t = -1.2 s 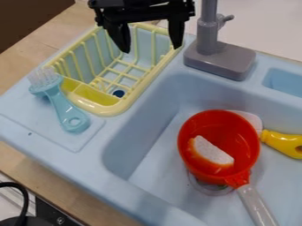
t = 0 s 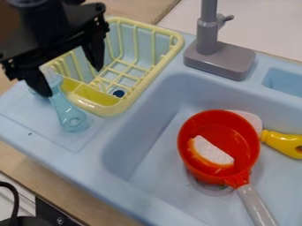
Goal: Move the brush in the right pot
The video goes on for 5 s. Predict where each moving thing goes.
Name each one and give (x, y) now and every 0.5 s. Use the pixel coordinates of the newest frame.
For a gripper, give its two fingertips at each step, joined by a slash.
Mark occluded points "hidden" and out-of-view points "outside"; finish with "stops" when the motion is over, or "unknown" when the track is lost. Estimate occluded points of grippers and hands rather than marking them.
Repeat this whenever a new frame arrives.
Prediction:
light blue dish brush: (58, 98) (58, 98) (58, 98) (60, 97) (72, 83) (92, 51) (101, 38) (100, 51) (110, 62) (121, 68) (121, 68)
black robot gripper: (49, 96)/(99, 70) (36, 104)/(82, 79) (36, 111)/(79, 87) (40, 110)/(80, 90) (53, 93)/(90, 78) (75, 59)/(111, 51) (85, 45)/(119, 39) (82, 55)/(115, 46) (80, 60)/(114, 46) (85, 59)/(123, 45) (92, 58)/(132, 45)

